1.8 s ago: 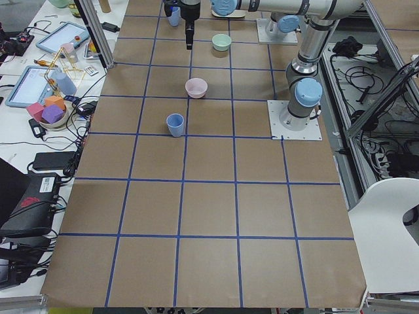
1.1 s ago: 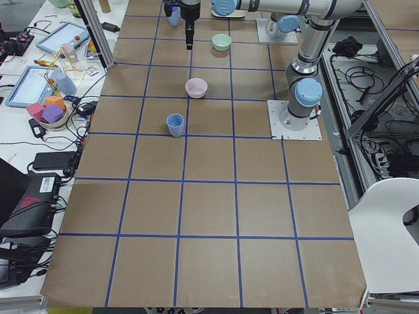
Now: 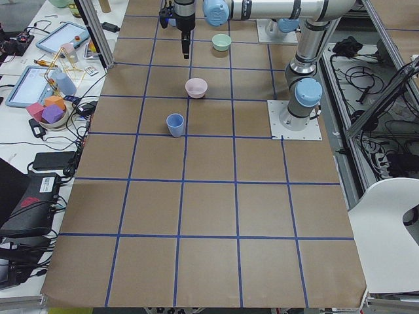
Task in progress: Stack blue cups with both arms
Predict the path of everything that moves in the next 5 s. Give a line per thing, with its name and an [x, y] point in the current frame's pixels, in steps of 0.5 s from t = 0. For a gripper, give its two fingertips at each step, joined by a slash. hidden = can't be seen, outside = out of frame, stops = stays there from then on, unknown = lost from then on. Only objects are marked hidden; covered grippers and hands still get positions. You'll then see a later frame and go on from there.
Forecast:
blue cup: [175, 125] [175, 125] [175, 125] [174, 126] [170, 120] [164, 101] [172, 79] [180, 57] stops
blue cup: [173, 15] [173, 15] [173, 15] [173, 15] [173, 15] [173, 15] hidden hidden hidden hidden [172, 4]
right gripper: [186, 59]/[186, 54] [177, 104]/[176, 98] [175, 113]/[174, 108] [174, 118]/[174, 113] [171, 114]/[171, 110] [165, 95]/[165, 92] [173, 73]/[173, 70] [181, 51]/[181, 48] stops

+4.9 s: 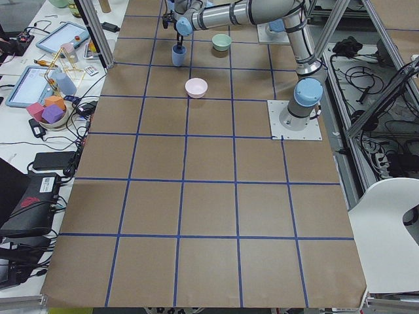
blue cup: [172, 4] hidden hidden hidden hidden hidden [177, 28] [175, 36] [175, 39] stops
left gripper: outside outside outside outside outside outside [177, 22]/[177, 19] [175, 31]/[175, 28] [175, 34]/[175, 31] stops
right gripper: [179, 50]/[179, 46] [178, 52]/[178, 48] [176, 53]/[176, 49] [172, 48]/[173, 43] [168, 36]/[169, 31] [188, 43]/[188, 38] [198, 47]/[198, 43] [194, 48]/[194, 43] stops

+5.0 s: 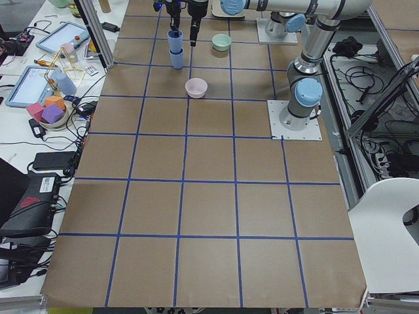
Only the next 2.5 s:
blue cup: [175, 42] [176, 45] [176, 49] stops
left gripper: [175, 37]/[175, 32] [175, 28]/[175, 23] [175, 18]/[175, 15] [175, 14]/[175, 10] outside outside

